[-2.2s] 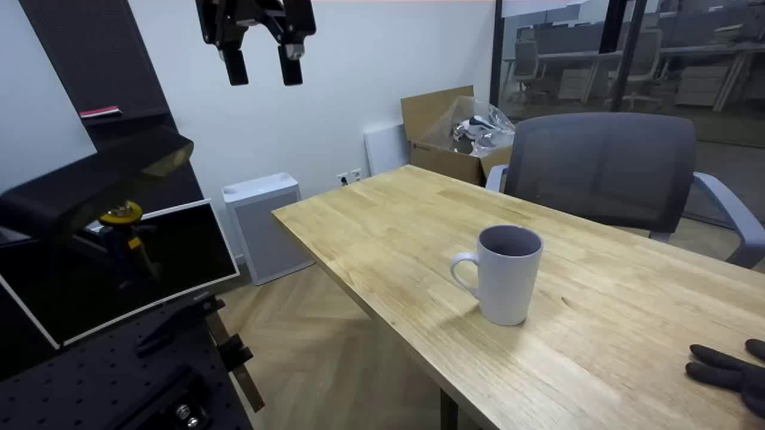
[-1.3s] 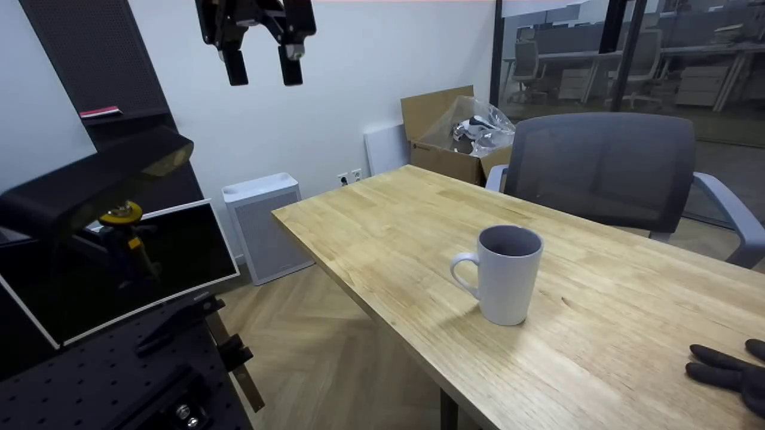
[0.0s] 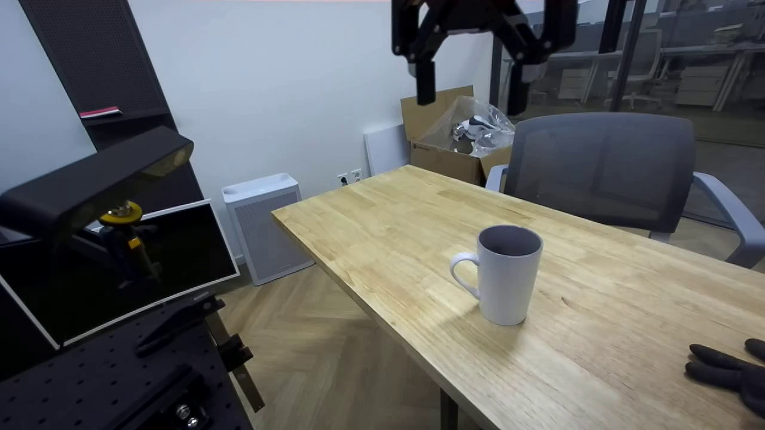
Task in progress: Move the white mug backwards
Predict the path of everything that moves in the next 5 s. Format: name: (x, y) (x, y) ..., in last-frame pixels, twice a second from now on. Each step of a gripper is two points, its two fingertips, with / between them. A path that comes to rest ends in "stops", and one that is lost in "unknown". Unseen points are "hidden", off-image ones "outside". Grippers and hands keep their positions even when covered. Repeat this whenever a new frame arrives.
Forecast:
black two-finger gripper: (426, 104)/(515, 113) (502, 120)/(606, 138) (549, 156)/(659, 183) (567, 175)/(672, 201) (570, 179)/(675, 203) (577, 178)/(686, 200) (567, 183)/(672, 205) (558, 188)/(658, 210) (547, 202)/(645, 224) (539, 217)/(636, 238) (524, 222)/(614, 241)

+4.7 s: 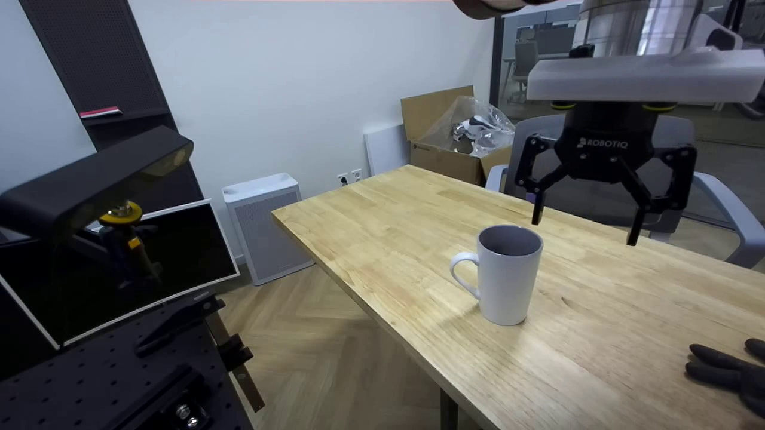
white mug: (504, 274) (504, 274) (504, 274) (504, 274) (504, 274) (504, 274) (512, 271) (532, 274) (542, 276) (547, 268) (555, 250)
black two-finger gripper: (535, 223)/(631, 245) (515, 222)/(601, 239) (510, 238)/(594, 254) (514, 257)/(596, 273) (519, 263)/(604, 282) (516, 261)/(585, 276) (538, 265)/(569, 275) (562, 261)/(575, 269) (573, 261)/(584, 268) (578, 248)/(589, 255) (589, 229)/(600, 235)

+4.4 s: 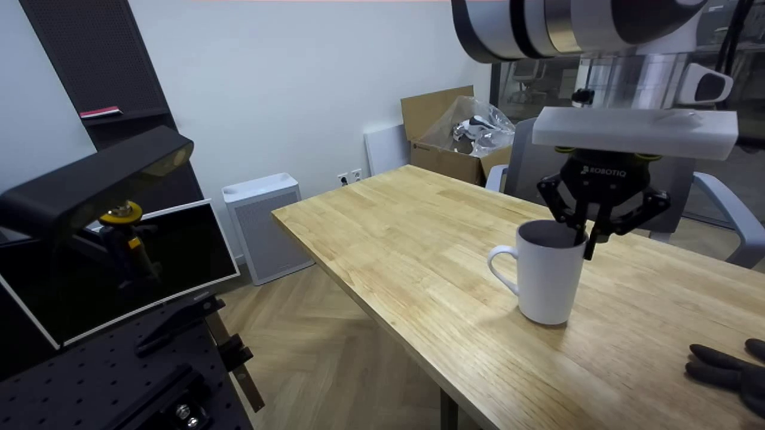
white mug: (545, 271) (554, 254) (562, 236) (573, 220) (617, 225) (659, 234) (674, 233) stops
black two-finger gripper: (576, 252)/(587, 259) (587, 232)/(598, 239) (597, 213)/(609, 218) (610, 195)/(622, 199) (656, 201)/(669, 206) (700, 211)/(713, 218) (716, 211)/(729, 219) stops

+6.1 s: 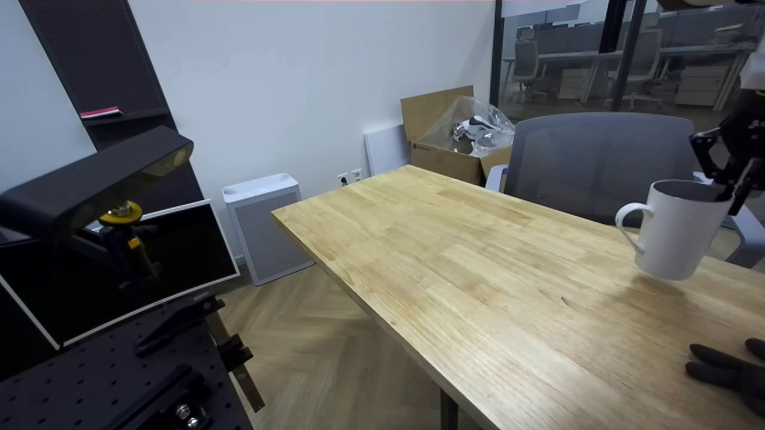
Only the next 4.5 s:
white mug: (677, 229) (679, 230) (676, 238) (675, 239) (674, 240) (671, 245) stops
black two-finger gripper: (721, 209)/(732, 216) (723, 210)/(735, 217) (718, 218)/(731, 225) (717, 219)/(730, 226) (716, 220)/(729, 227) (711, 226)/(724, 233) (703, 230)/(726, 236) (687, 226)/(746, 234) outside outside

